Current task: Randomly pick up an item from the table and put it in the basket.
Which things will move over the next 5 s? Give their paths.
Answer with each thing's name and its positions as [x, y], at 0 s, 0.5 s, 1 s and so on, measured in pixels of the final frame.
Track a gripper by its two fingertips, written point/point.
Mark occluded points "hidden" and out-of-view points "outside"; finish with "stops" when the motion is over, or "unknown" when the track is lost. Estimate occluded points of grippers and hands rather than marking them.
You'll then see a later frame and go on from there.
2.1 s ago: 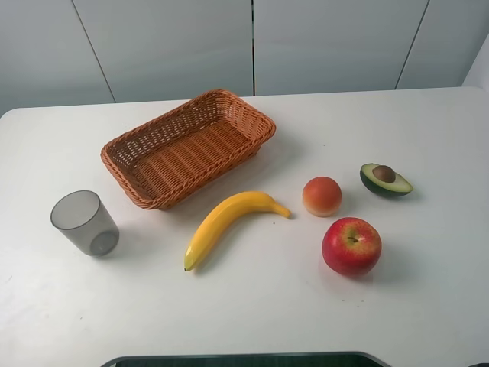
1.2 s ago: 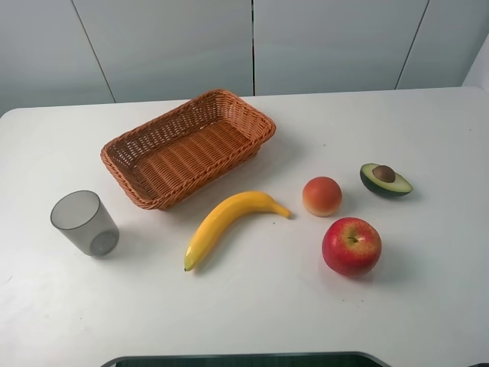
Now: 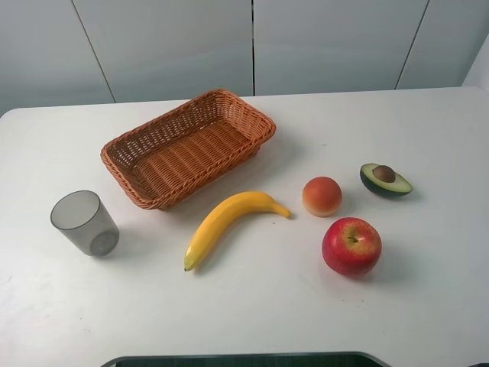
black robot gripper: outside outside outside outside [300, 198]/[331, 190] [263, 222]/[277, 199] [244, 232]/[254, 202] [248, 226]/[258, 196] [250, 231]/[260, 198] [254, 231]/[261, 201] [259, 230]/[264, 204]

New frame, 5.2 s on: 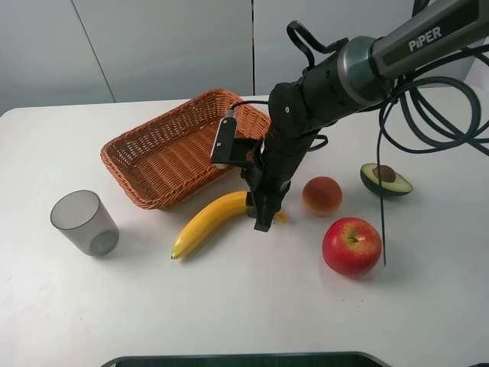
yellow banana: [222, 215] [226, 212] [224, 196] [208, 146] [197, 135] [186, 124] [191, 130] [194, 138] [196, 142] stops
black robot gripper: [261, 229]/[264, 205] [267, 225]/[270, 202] [271, 209]/[274, 187] [262, 161]/[266, 141] [245, 151]/[249, 133] [228, 142]/[232, 124] [221, 139]/[228, 119] [214, 129]/[227, 108] [262, 115]/[298, 94] [365, 116]/[428, 112] [478, 128]/[487, 128]

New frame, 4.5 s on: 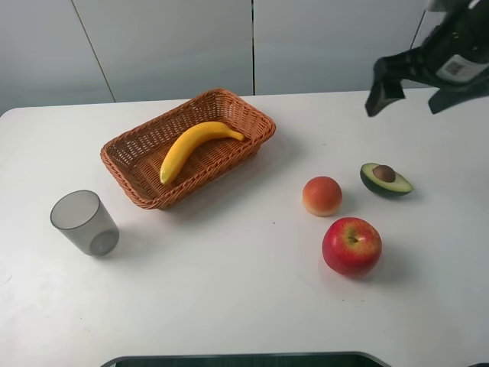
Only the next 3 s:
black robot gripper: [370, 116]/[433, 113] [478, 128]/[487, 128] outside outside outside outside outside

